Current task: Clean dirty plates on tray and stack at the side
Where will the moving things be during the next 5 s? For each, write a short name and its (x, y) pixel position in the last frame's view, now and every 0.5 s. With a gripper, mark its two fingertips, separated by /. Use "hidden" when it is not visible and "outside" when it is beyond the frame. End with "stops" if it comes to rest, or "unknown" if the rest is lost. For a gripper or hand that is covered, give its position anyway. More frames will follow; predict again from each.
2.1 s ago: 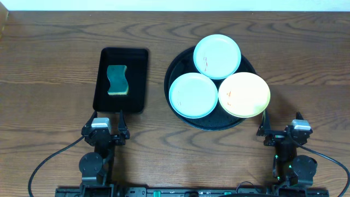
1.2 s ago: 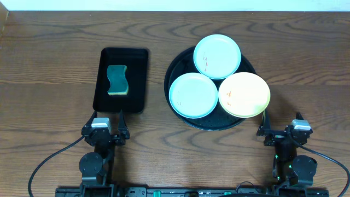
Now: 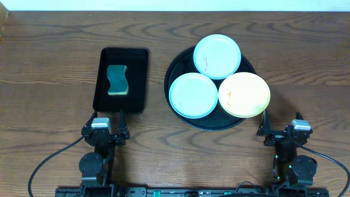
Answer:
robot's left gripper: (97, 112)/(121, 111) (124, 115)/(147, 137) (128, 91)/(149, 104) (84, 69)/(109, 66) (91, 72)/(113, 67) (95, 65)/(117, 59) (104, 81)/(122, 75) (107, 84)/(124, 78) (110, 83)/(127, 76) (109, 83)/(127, 77) (113, 82)/(123, 79)

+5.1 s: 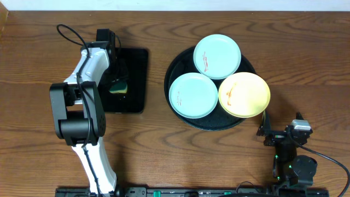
green and yellow sponge: (118, 79) (114, 70) (115, 70) (116, 69) (111, 61) (117, 79) (116, 74) (104, 54) (133, 60) (180, 89) (193, 95)
robot's left gripper: (114, 82)/(123, 79) (113, 72)/(115, 72) (106, 58)/(108, 57) (116, 75)/(118, 75) (104, 53)/(106, 53) (114, 77)/(116, 76) (108, 62)/(110, 61) (105, 56)/(107, 55) (135, 56)/(137, 56) (188, 91)/(191, 90) (196, 94)/(199, 94)

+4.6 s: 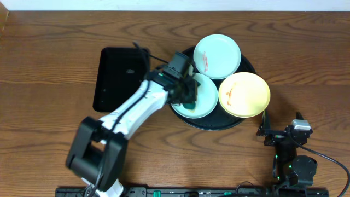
green and yellow sponge: (189, 95) (194, 95) (196, 97) (196, 101) stops
robot's left gripper: (192, 97)/(194, 96) (196, 92)/(199, 92) (188, 94)/(202, 93) (187, 93)/(203, 92) (145, 82)/(168, 80) (117, 100)/(140, 95) stops
robot's right gripper: (265, 111)/(296, 113) (265, 111)/(296, 113) (265, 111)/(296, 113) (265, 111)/(296, 113) (265, 111)/(296, 113) (256, 117)/(270, 105) (257, 106)/(280, 108) (238, 88)/(259, 92) (208, 94)/(229, 97) (205, 104)/(220, 108) (207, 104)/(218, 108)

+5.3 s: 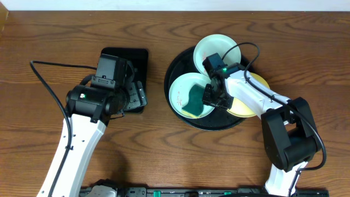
robot's left gripper: (117, 101)/(141, 95) (127, 101)/(150, 97) (151, 94)/(172, 94) (164, 96)/(184, 100) (169, 97)/(188, 101) (171, 88)/(191, 92) (178, 94)/(196, 98) (183, 93)/(202, 97) (187, 95)/(205, 99) (185, 94)/(203, 99) (194, 98)/(201, 100)

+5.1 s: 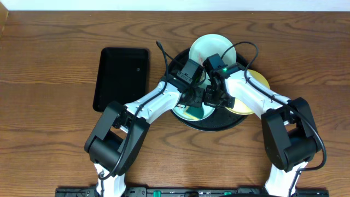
green and yellow sponge: (196, 105) (191, 99) hidden hidden (188, 97) stops
robot's left gripper: (194, 98)/(200, 100) (188, 94)/(192, 95) (168, 82)/(172, 83) (179, 75)/(183, 75) (180, 94)/(193, 91) (173, 92)/(189, 93) (174, 88)/(191, 90) (172, 92)/(189, 94) (174, 95)/(189, 96) (183, 97)/(184, 97) (187, 92)/(189, 92)

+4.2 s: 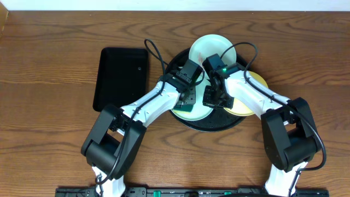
green and yellow sponge: (186, 98) (186, 97) (186, 95) (186, 94) hidden hidden hidden hidden (149, 76) (123, 90) (112, 96)
light blue plate with faint stain: (191, 97) (191, 97) (190, 97) (189, 96) (188, 97) (187, 98) (186, 99) (185, 99) (184, 101) (187, 97) (197, 101)
light blue plate with red streak: (213, 56) (213, 57) (213, 57) (214, 57) (213, 57) (210, 58) (207, 58) (205, 58) (203, 58) stops
yellow plate: (243, 93) (242, 94) (241, 95) (241, 96) (240, 96) (238, 95) (236, 95) (235, 94) stops
round black tray: (208, 89) (208, 89) (208, 89) (207, 89) (206, 89) (204, 89) (203, 90) stops
robot's left gripper: (177, 96)/(188, 97) (183, 96)/(185, 96) (188, 96)/(189, 96) (177, 92)/(179, 92) (164, 83)/(165, 83) (181, 85)/(183, 85) (184, 91)/(185, 91) (162, 88)/(163, 88) (140, 73)/(141, 72) (114, 92)/(115, 91) (108, 95)/(109, 94)
robot's right gripper: (213, 107)/(213, 107) (213, 107)/(213, 107) (213, 107)/(213, 107) (211, 107)/(211, 107) (210, 108)/(210, 108) (211, 109)/(211, 109) (211, 108)/(211, 108) (207, 108)/(207, 108) (208, 109)/(208, 109) (207, 88)/(207, 88) (216, 80)/(222, 80)

